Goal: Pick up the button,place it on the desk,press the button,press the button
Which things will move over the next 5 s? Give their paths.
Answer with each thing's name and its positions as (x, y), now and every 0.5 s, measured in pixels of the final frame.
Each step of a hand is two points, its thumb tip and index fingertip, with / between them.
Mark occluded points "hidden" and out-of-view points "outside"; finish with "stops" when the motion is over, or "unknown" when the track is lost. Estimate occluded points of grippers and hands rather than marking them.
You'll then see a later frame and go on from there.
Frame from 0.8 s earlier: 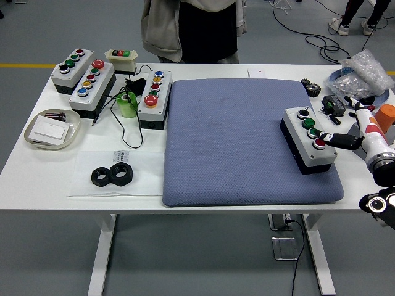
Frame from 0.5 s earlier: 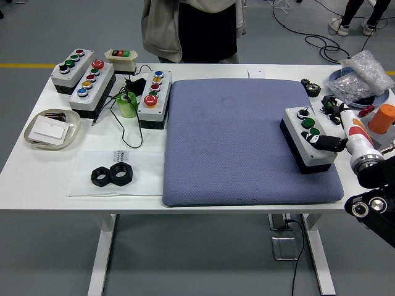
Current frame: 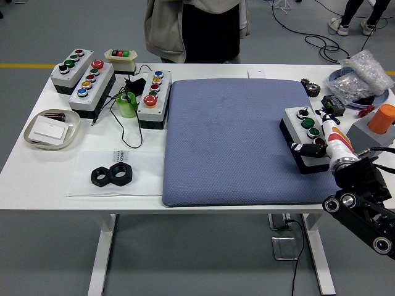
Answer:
grey four-button control box: (308, 139) (307, 141) (306, 140) (296, 135) (265, 138) (231, 156) (239, 161) (244, 158) stops
robot hand: (291, 146)/(317, 112) (292, 149)/(315, 116) (294, 152)/(315, 119) (289, 150)/(304, 115) (264, 156)/(266, 116) (237, 175)/(223, 136) (244, 178)/(230, 140) (245, 176)/(228, 131) (242, 164)/(233, 112) (271, 150)/(262, 99) (283, 158)/(270, 142)

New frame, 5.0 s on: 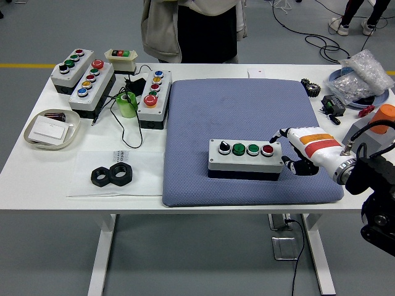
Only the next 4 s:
grey four-button control box: (246, 160) (246, 160) (246, 161) (246, 160) (245, 160) (245, 160) (246, 160) (246, 160) (267, 138)
robot hand: (283, 158)/(270, 142) (280, 158)/(268, 148) (280, 163)/(269, 151) (270, 155)/(257, 146) (266, 159)/(254, 148) (272, 140)/(262, 126) (305, 90)/(305, 71) (351, 59)/(366, 56) (369, 76)/(365, 90)
human hand on the right: outside outside outside outside outside outside outside (265, 121)/(257, 129) (282, 121)/(257, 143)
human hand on the left: outside outside outside outside outside outside outside (219, 1)/(215, 6) (239, 2)/(235, 10)

